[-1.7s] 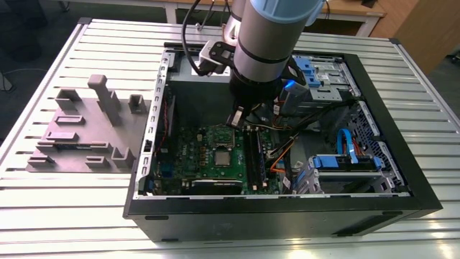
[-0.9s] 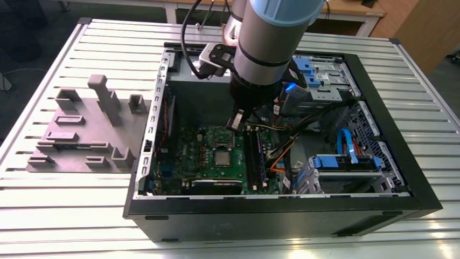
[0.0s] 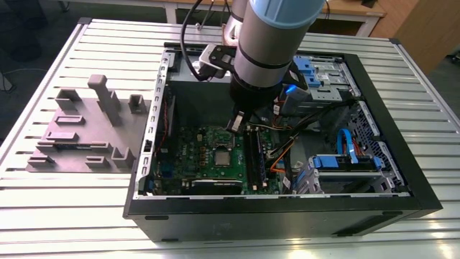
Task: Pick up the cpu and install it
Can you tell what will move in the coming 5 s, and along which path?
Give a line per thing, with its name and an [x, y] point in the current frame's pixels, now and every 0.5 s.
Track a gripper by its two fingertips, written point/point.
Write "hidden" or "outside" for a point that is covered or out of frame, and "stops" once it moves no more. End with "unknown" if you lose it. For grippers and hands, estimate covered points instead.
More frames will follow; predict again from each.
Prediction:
metal CPU socket cover: [223, 140] [223, 140] [223, 141] [223, 141] [223, 142] [223, 143] [223, 144] [223, 146] [223, 150] [222, 153] [222, 157]

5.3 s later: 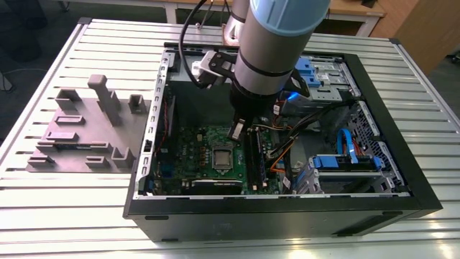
gripper: [240, 134]/[240, 134] [240, 136]/[240, 137] [240, 142]/[240, 142] [240, 143]/[240, 143] [240, 143]/[240, 143] [238, 143]/[237, 143] [233, 146]/[233, 146] stops

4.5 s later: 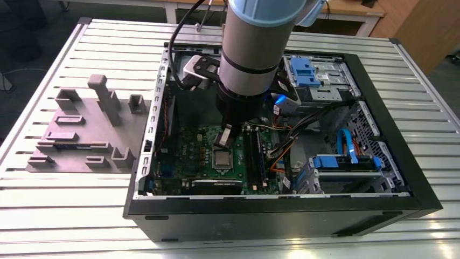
gripper: [230, 146]/[230, 146] [230, 146]/[230, 146] [233, 146]/[233, 146] [236, 146]/[236, 146] [236, 145]/[236, 146] [236, 145]/[236, 146] [236, 145]/[236, 145] [236, 141]/[236, 141] [236, 141]/[236, 141] [236, 135]/[236, 135] [239, 134]/[239, 134]

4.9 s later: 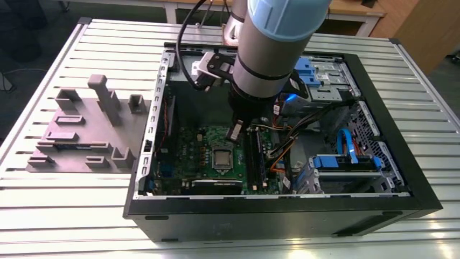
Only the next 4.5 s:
gripper: [238, 134]/[238, 134] [240, 133]/[240, 133] [243, 130]/[243, 130] [245, 128]/[245, 128] stops

